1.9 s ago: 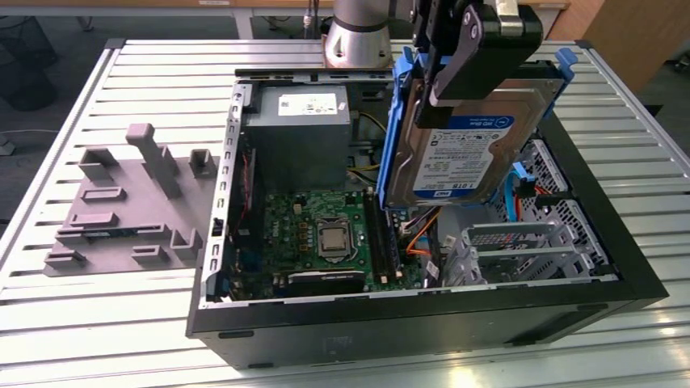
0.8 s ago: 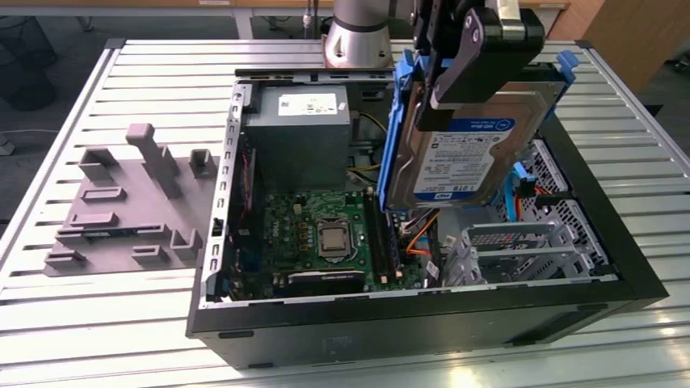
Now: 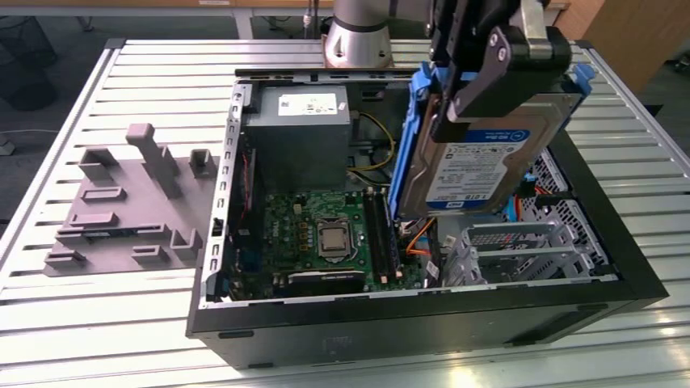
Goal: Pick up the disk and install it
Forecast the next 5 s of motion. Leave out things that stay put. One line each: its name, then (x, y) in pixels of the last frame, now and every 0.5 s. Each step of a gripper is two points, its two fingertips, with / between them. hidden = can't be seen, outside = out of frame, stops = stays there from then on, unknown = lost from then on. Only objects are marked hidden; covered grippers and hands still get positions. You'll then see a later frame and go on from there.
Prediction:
hard disk in blue caddy: (478, 150) (486, 156) (493, 163) (501, 169) (508, 175) (508, 175) (511, 174) (519, 174) (531, 174) (541, 175) (547, 175)
gripper: (437, 110)/(446, 135) (452, 115)/(461, 141) (456, 130)/(465, 157) (468, 136)/(479, 162) (470, 137)/(480, 163) (470, 137)/(480, 163) (470, 137)/(480, 163) (479, 137)/(489, 163) (491, 137)/(502, 163) (503, 138)/(515, 164) (509, 139)/(521, 164)

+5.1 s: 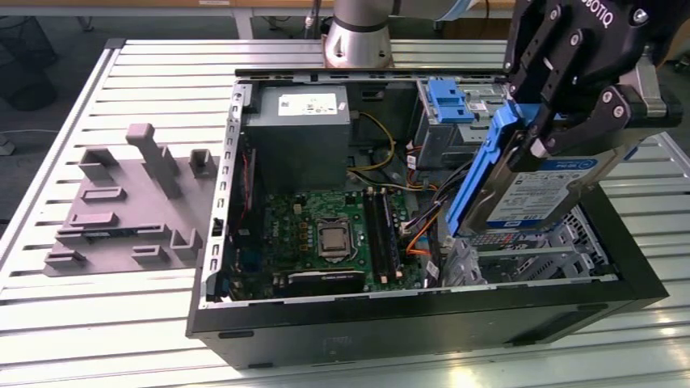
hard disk in blue caddy: (548, 175) (548, 175) (550, 175) (553, 175) (557, 175) (558, 176) (560, 176) (563, 177) (567, 181) (569, 185) (567, 188)
gripper: (509, 139)/(521, 164) (509, 139)/(522, 164) (512, 139)/(525, 164) (518, 139)/(531, 165) (520, 140)/(533, 165) (520, 140)/(533, 165) (520, 140)/(533, 166) (525, 141)/(538, 167) (529, 144)/(542, 169) (535, 150)/(548, 176) (534, 154)/(546, 179)

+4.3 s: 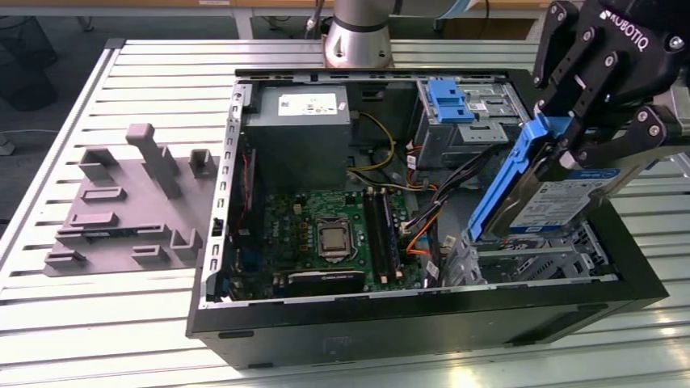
hard disk in blue caddy: (569, 184) (568, 187) (567, 189) (565, 192) (564, 194) (563, 195) (563, 195) (563, 196) (533, 226) (503, 255) (503, 255)
gripper: (534, 147)/(547, 173) (534, 153)/(547, 178) (534, 154)/(546, 179) (533, 156)/(545, 181) (531, 160)/(543, 185) (530, 161)/(542, 186) (530, 161)/(542, 186) (530, 162)/(542, 186) (528, 158)/(544, 190) (524, 164)/(539, 195) (522, 176)/(532, 197)

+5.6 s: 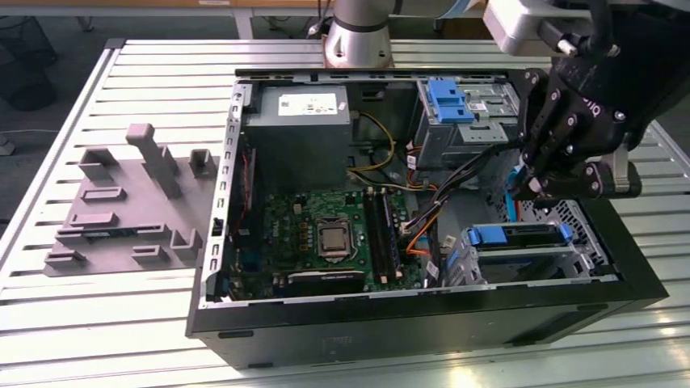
gripper: (522, 193)/(522, 194) (518, 199)/(518, 200) (514, 205)/(515, 205) (510, 210)/(511, 211) (509, 212)/(510, 212) (505, 217)/(505, 218) (504, 220)/(504, 220) (504, 220)/(504, 220) (504, 220)/(504, 220) (507, 220)/(507, 220) (524, 218)/(525, 219)

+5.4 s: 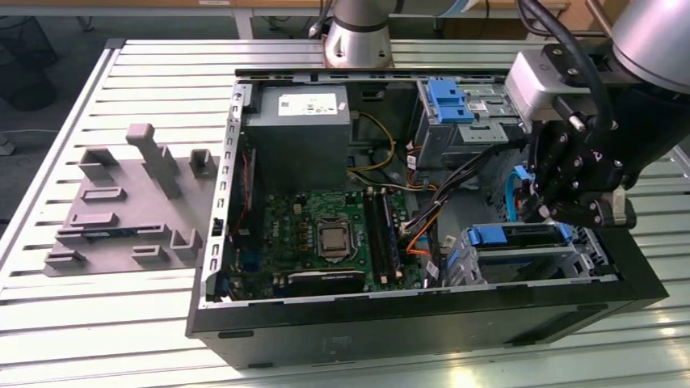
gripper: (532, 217)/(533, 217) (534, 212)/(534, 213) (535, 212)/(535, 213) (535, 212)/(535, 212) (535, 212)/(535, 212) (542, 209)/(542, 210) (545, 203)/(545, 203) (545, 199)/(546, 199) (544, 194)/(547, 199) stops

